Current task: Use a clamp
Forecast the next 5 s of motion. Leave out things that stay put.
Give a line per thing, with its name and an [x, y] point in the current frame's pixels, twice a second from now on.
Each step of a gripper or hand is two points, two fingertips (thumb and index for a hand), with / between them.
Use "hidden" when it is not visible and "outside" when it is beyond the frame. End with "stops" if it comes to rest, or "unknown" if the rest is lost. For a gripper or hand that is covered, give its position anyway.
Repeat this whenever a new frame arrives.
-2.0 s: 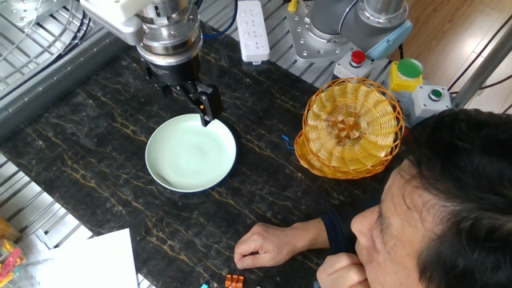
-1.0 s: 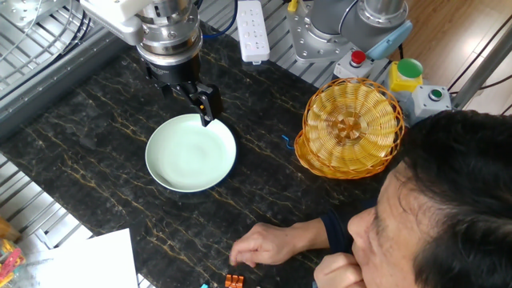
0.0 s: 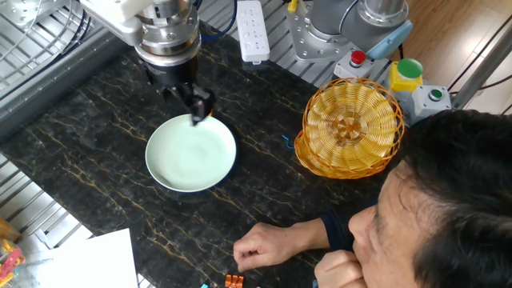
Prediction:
hand on the right: [363, 268]/[355, 261] [363, 268]/[355, 261] [363, 268]/[355, 261] [364, 267]/[356, 259] [365, 260]/[357, 253] [367, 257]/[359, 249] [368, 261]/[360, 254] [364, 267]/[356, 260] [364, 266]/[356, 259] [363, 266]/[355, 259] [369, 252]/[361, 246]
gripper: [180, 113]/[179, 112] [169, 112]/[169, 112] [168, 109]/[168, 109] [168, 92]/[167, 92] [172, 95]/[171, 95] [179, 84]/[178, 84] [176, 70]/[175, 70] [185, 54]/[184, 54] [184, 54]/[183, 53] [185, 61]/[184, 60] [192, 80]/[191, 80]

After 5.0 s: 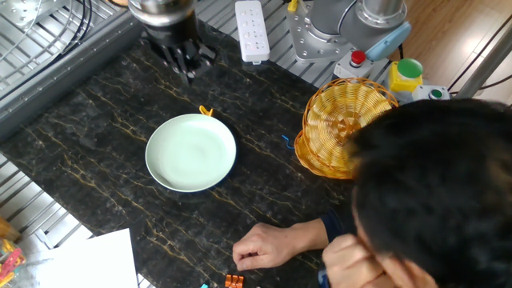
gripper: [191, 78]/[190, 77] [200, 76]/[199, 75] [201, 69]/[201, 69] [223, 81]/[184, 72] [223, 89]/[185, 84] [222, 101]/[189, 97] [220, 111]/[190, 107] [217, 115]/[191, 110] [217, 114]/[193, 110] [218, 112]/[196, 108] [211, 112]/[209, 111]

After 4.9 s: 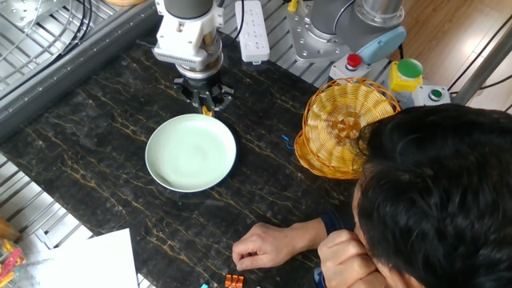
yellow clothespin: [207, 112] [212, 113] [215, 114] [211, 131] [202, 146] [202, 161] [216, 182] [224, 166] [232, 171] [228, 174] [225, 174]
pale green plate: [190, 153] [190, 154] [190, 154] [198, 201] [230, 225] [251, 226] [269, 228] [274, 230] [274, 230] [276, 228] [287, 221]
hand on the left: [238, 266]/[236, 262] [238, 266]/[236, 262] [237, 203]/[227, 183] [239, 216]/[239, 217] [258, 214]/[263, 208] [263, 193]/[262, 174] [268, 186]/[250, 174] [259, 178]/[254, 170] [329, 212]/[319, 202] [334, 233]/[321, 210] [338, 222]/[326, 210]
hand on the right: [365, 248]/[357, 242] [365, 248]/[357, 242] [358, 258]/[350, 252] [355, 264]/[347, 257] [354, 267]/[346, 260] [354, 268]/[346, 262] [353, 274]/[345, 267] [354, 280]/[346, 274] outside outside outside
gripper: [213, 112]/[207, 111] [213, 109]/[213, 109] [216, 107]/[215, 107] [215, 124]/[214, 124] [204, 139]/[203, 139] [205, 158]/[204, 158] [217, 176]/[217, 176] [221, 159]/[221, 159] [232, 163]/[231, 163] [225, 162]/[225, 162] [223, 168]/[222, 168]

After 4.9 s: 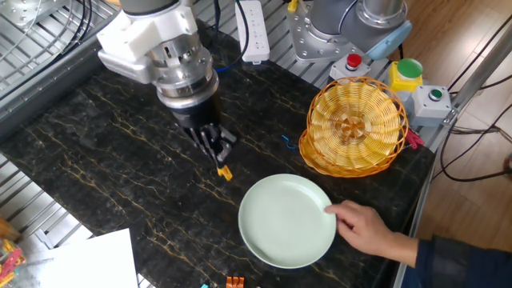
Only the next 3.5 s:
yellow clothespin: [224, 171] [229, 186] [234, 201] [239, 208] [242, 202] [244, 198] [242, 194] [242, 194]
hand on the left: [338, 222]/[325, 210] [338, 220]/[330, 210] [339, 217]/[335, 211] stops
gripper: [222, 162]/[222, 162] [226, 187]/[226, 187] [233, 203]/[232, 203] [239, 202]/[238, 202] [240, 196]/[240, 196] [254, 196]/[234, 190] [257, 192]/[231, 185] [219, 167]/[218, 167]

